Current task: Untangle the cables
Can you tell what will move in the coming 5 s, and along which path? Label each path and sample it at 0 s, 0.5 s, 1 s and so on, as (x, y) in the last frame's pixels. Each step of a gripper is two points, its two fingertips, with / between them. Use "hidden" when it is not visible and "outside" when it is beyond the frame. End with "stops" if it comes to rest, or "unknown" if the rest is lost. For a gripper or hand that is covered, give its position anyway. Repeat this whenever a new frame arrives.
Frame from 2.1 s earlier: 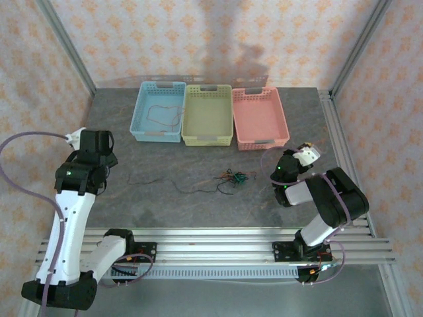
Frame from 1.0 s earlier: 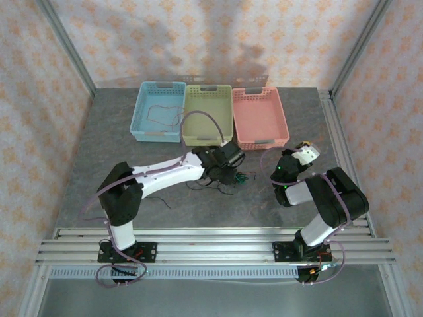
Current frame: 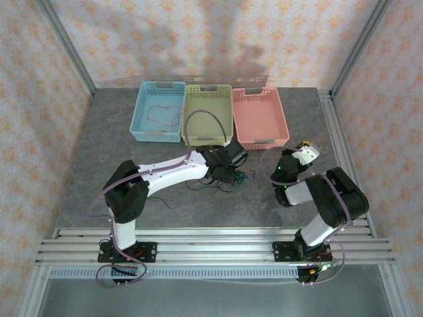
long black cable: (180, 186) (180, 186) (180, 186) (169, 184) (148, 183) (151, 183) (176, 179) (175, 185) (173, 187) stops
short black cable: (227, 181) (227, 181) (227, 181) (223, 172) (222, 166) (226, 170) stops
tangled green cable: (239, 176) (239, 176) (238, 176) (235, 168) (235, 164) (238, 168) stops
thin orange cable: (272, 164) (272, 164) (272, 164) (274, 160) (276, 156) stops
robot's left gripper: (220, 170)/(227, 173) (220, 170)/(225, 173) (220, 172)/(225, 174) (216, 169)/(216, 169) (139, 152)/(139, 152) (148, 148)/(148, 148) (173, 166)/(173, 166) (171, 176)/(181, 179) (175, 179)/(186, 183) (183, 183)/(183, 183) (190, 162)/(190, 162)

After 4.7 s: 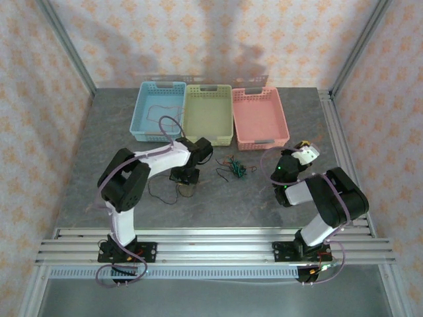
long black cable: (172, 189) (172, 189) (171, 189) (171, 189) (171, 189) (171, 189) (171, 189) (170, 188) (171, 184) (183, 160) (211, 102)
robot's left gripper: (183, 182)/(183, 182) (182, 161)/(188, 162) (172, 178)/(189, 182) (176, 180)/(190, 183) (184, 182)/(189, 183) (186, 182)/(186, 182) (169, 181)/(185, 182) (179, 184)/(181, 184) (179, 183)/(179, 183) (188, 139)/(188, 139) (187, 69)/(187, 69)

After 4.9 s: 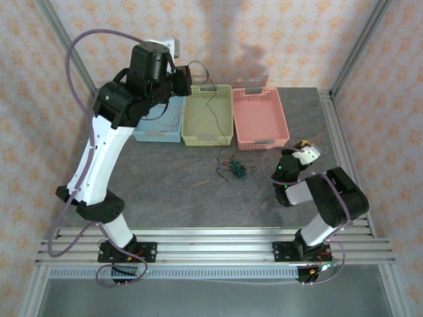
long black cable: (211, 104) (211, 93) (211, 82) (211, 91) (210, 121) (210, 125) stops
short black cable: (226, 170) (226, 170) (226, 170) (226, 170) (226, 170) (226, 170) (226, 171) (223, 172) (202, 175) (199, 174) (205, 162)
tangled green cable: (238, 168) (238, 168) (238, 168) (238, 168) (238, 168) (238, 169) (239, 170) (235, 171) (213, 173) (205, 172) (208, 165)
thin orange cable: (278, 157) (278, 157) (278, 157) (278, 157) (276, 156) (271, 152) (266, 149) (264, 150) (255, 152) (239, 166) (231, 168)
robot's left gripper: (187, 75)/(187, 75) (187, 49)/(187, 49) (190, 26)/(190, 26) (204, 56)/(204, 56) (199, 117)/(203, 117) (183, 132)/(194, 132) (227, 168)/(238, 169) (235, 166)/(237, 166) (217, 169)/(217, 169) (198, 172)/(198, 172) (204, 162)/(204, 162)
robot's right gripper: (307, 142)/(307, 142) (307, 142)/(307, 142) (306, 142)/(306, 142) (306, 142)/(306, 142) (305, 142)/(305, 142) (291, 134)/(291, 135) (285, 134)/(286, 134) (285, 134)/(286, 134) (285, 134)/(285, 134) (267, 131)/(275, 132) (234, 141)/(239, 138)

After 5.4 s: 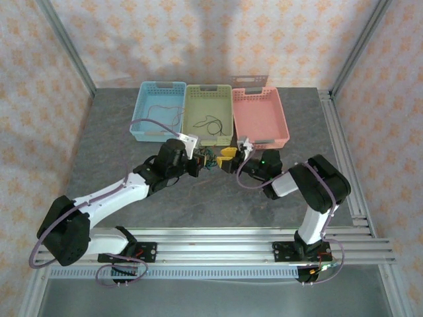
short black cable: (208, 156) (208, 156) (208, 156) (213, 153) (216, 152) (217, 153) (219, 154) (216, 156) (212, 154) (213, 158) (215, 160)
tangled green cable: (209, 160) (208, 159) (209, 159) (215, 154) (219, 151) (219, 152) (220, 152) (216, 152) (212, 152) (212, 156) (213, 159)
thin orange cable: (229, 166) (229, 166) (229, 166) (232, 161) (233, 157) (233, 157) (233, 157) (232, 159) (230, 160) (231, 163) (234, 168)
robot's left gripper: (204, 157)/(204, 157) (205, 158)/(205, 158) (206, 158)/(206, 158) (193, 153)/(198, 155) (199, 151)/(207, 153) (209, 146)/(217, 149) (212, 146)/(212, 146) (205, 145)/(205, 145) (200, 145)/(200, 145) (202, 146)/(202, 146) (202, 150)/(202, 150)
robot's right gripper: (217, 158)/(221, 152) (212, 161)/(215, 156) (213, 157)/(214, 157) (226, 147)/(226, 147) (230, 147)/(230, 147) (230, 147)/(230, 147) (230, 147)/(230, 147) (227, 150)/(234, 144) (228, 150)/(236, 144) (224, 150)/(231, 143) (215, 145)/(221, 138)

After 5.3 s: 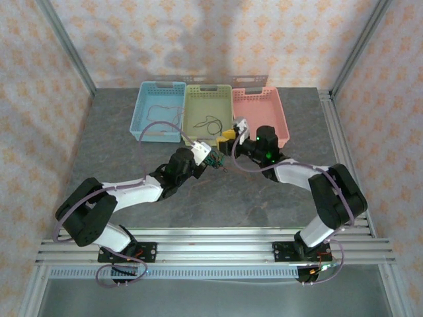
short black cable: (217, 161) (219, 164) (219, 164) (219, 163) (220, 161) (218, 160) (214, 160) (214, 161) (213, 162) (215, 161) (225, 150)
robot's right gripper: (216, 140)/(222, 135) (213, 151)/(218, 145) (213, 155)/(218, 150) (216, 151)/(218, 150) (222, 148)/(222, 148) (241, 138)/(241, 138) (230, 134)/(235, 131) (214, 145)/(221, 141) (209, 148)/(215, 145) (212, 147)/(212, 147) (233, 137)/(233, 137)

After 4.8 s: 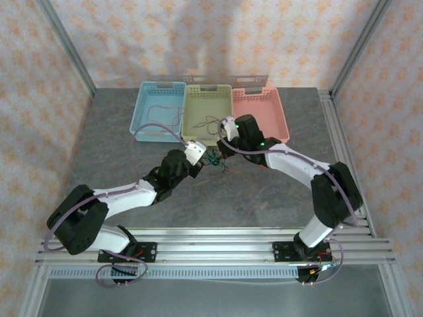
short black cable: (218, 158) (237, 140) (262, 130) (262, 125) (256, 119) (254, 124) stops
tangled green cable: (213, 158) (211, 151) (192, 143) (190, 144) (193, 148) (200, 152) (203, 154) (204, 154) (204, 154) (201, 153) (188, 145)
thin orange cable: (238, 168) (236, 164) (223, 157) (222, 157) (224, 159) (227, 162) (229, 165) (229, 164) (228, 163) (227, 157) (233, 143)
robot's left gripper: (200, 150)/(200, 150) (195, 146)/(195, 146) (172, 138)/(172, 138) (172, 139)/(172, 139) (176, 143)/(176, 143) (185, 144)/(185, 144) (188, 146)/(188, 146) (189, 146)/(189, 146) (189, 146)/(189, 146) (189, 146)/(189, 146) (159, 138)/(159, 138)
robot's right gripper: (219, 143)/(219, 143) (254, 131)/(254, 131) (282, 127)/(282, 127) (282, 121)/(282, 121) (267, 106)/(276, 109) (233, 123)/(241, 121) (214, 143)/(220, 138) (219, 145)/(224, 139) (215, 161)/(220, 153) (216, 163)/(216, 163) (280, 137)/(280, 137)

